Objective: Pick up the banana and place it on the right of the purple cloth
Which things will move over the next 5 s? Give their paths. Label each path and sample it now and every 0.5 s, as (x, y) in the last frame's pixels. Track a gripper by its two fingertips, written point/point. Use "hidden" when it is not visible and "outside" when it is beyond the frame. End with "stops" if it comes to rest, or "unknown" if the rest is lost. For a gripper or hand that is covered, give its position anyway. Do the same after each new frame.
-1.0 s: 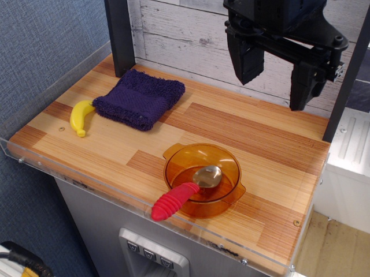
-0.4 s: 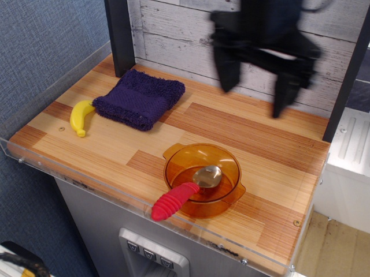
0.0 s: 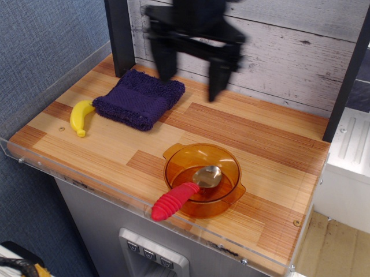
yellow toy banana: (80, 115) (80, 115) (80, 115) (80, 115) (80, 115) (77, 115) (75, 110) (76, 97) (76, 85) (112, 80) (149, 76)
black robot gripper: (166, 81)/(212, 100) (89, 95)/(129, 108) (58, 106)/(95, 116) (55, 113)/(89, 121) (57, 119)/(90, 126) (62, 121)/(85, 125) (65, 118)/(83, 120) (65, 106)/(84, 108) (65, 94)/(85, 96) (101, 89)/(120, 91) (136, 83)/(156, 86)

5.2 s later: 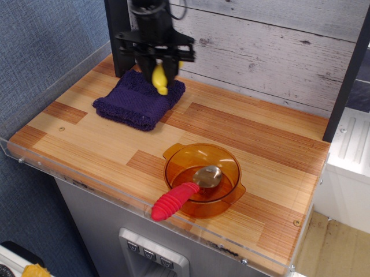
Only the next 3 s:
yellow toy banana: (163, 74) (195, 92) (204, 108) (205, 115) stops
black robot gripper: (150, 81)/(170, 84) (184, 100)/(202, 102) (191, 114)/(211, 116) (188, 111)/(214, 115) (183, 97)/(219, 105) (129, 106)/(169, 115) (76, 115)/(119, 124)

